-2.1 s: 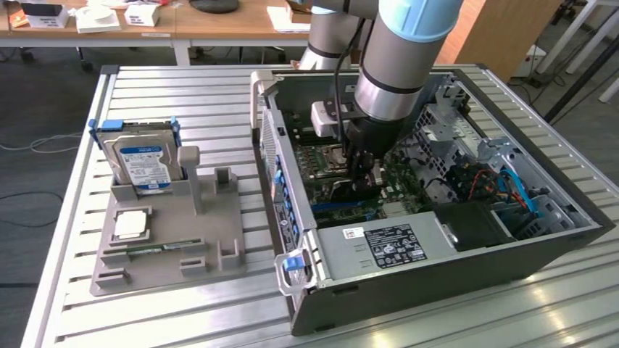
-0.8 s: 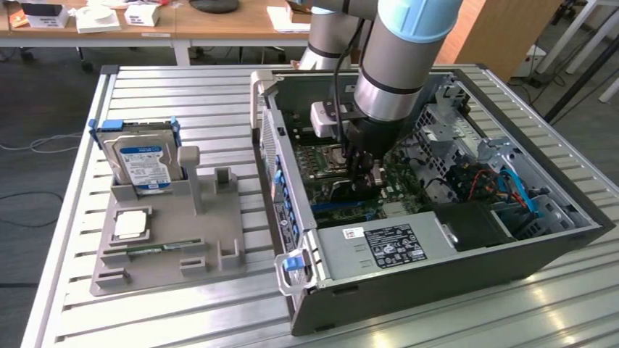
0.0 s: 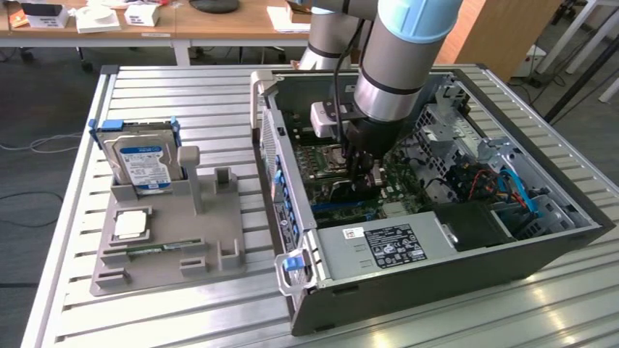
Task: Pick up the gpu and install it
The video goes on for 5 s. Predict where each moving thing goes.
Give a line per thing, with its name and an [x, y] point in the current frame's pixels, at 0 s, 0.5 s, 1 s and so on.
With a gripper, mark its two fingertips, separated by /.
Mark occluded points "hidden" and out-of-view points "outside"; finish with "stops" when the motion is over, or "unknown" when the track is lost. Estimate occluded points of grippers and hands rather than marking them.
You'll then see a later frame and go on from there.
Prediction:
black robot gripper: [355, 189]/[353, 185] [355, 189]/[353, 185] [355, 189]/[353, 185] [355, 189]/[353, 185] [355, 190]/[352, 183] [356, 191]/[351, 181] [357, 192]/[351, 179] [357, 191]/[350, 177] [358, 186]/[351, 171] [359, 181]/[351, 166] [360, 175]/[352, 161]

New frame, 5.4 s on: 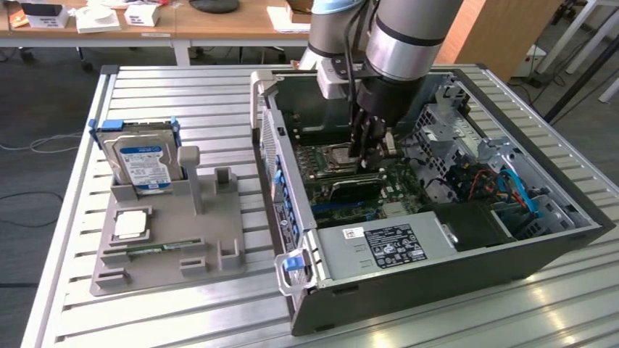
black robot gripper: [361, 171]/[352, 157] [361, 171]/[352, 157] [362, 167]/[353, 152] [364, 164]/[354, 148] [365, 163]/[354, 147] [365, 163]/[354, 147] [365, 163]/[354, 147] [362, 160]/[356, 150] stops

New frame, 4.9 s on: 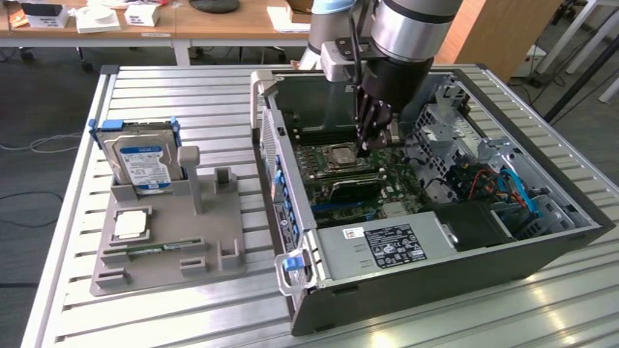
black robot gripper: [361, 157]/[359, 154] [359, 161]/[357, 158] [357, 164]/[355, 161] [356, 165]/[354, 162] [355, 165]/[353, 162] [354, 165]/[352, 162] [353, 167]/[351, 164] [351, 169]/[350, 166] stops

